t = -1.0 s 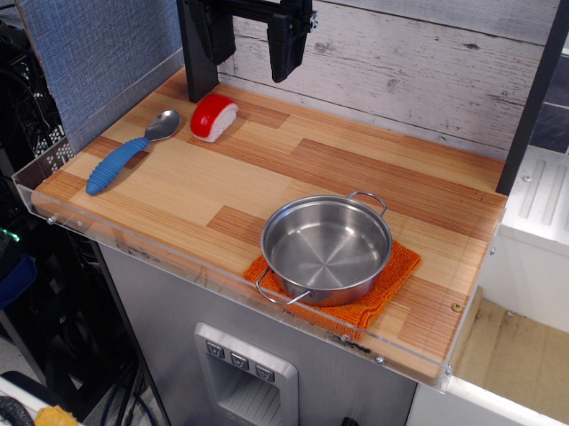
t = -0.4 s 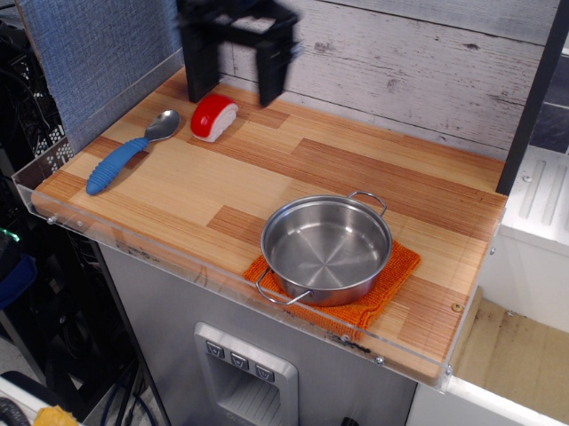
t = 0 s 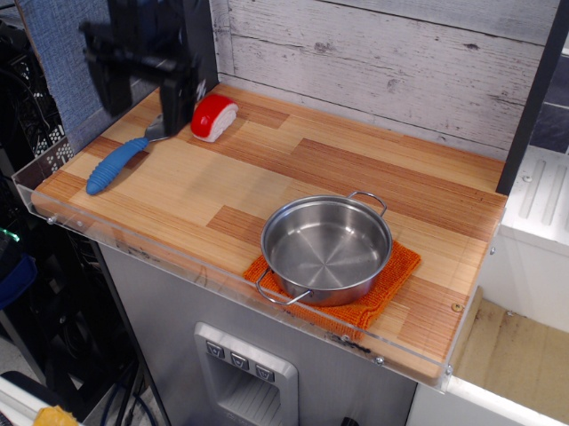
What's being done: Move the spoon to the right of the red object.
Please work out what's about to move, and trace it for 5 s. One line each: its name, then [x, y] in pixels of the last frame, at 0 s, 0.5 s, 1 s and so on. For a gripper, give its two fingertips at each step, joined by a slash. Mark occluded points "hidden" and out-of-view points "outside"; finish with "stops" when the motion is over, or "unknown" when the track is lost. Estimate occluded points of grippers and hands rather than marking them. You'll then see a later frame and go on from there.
blue-handled spoon: [132, 152] [132, 152] [132, 152] [132, 152] [132, 152] [140, 154] [120, 160] [156, 111] [248, 88] [271, 115] [279, 139]
black robot gripper: [117, 112]/[175, 132] [126, 133]/[177, 152] [117, 140]/[166, 160] [110, 148]/[157, 166] [102, 156]/[148, 173] [118, 160]/[147, 171] [100, 167]/[127, 173] [135, 119]/[163, 125] [229, 99]/[256, 107] [250, 125]/[278, 134] [258, 147]/[286, 155]

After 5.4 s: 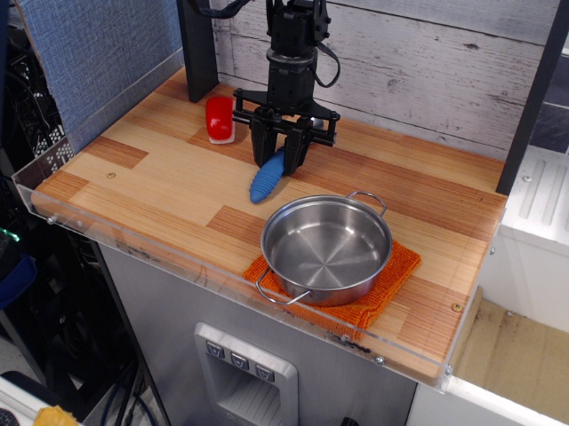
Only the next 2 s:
black robot gripper: [265, 164]/[292, 172] [265, 158]/[290, 167] [264, 154]/[291, 163] [250, 127]/[290, 138] [230, 83]/[284, 96]

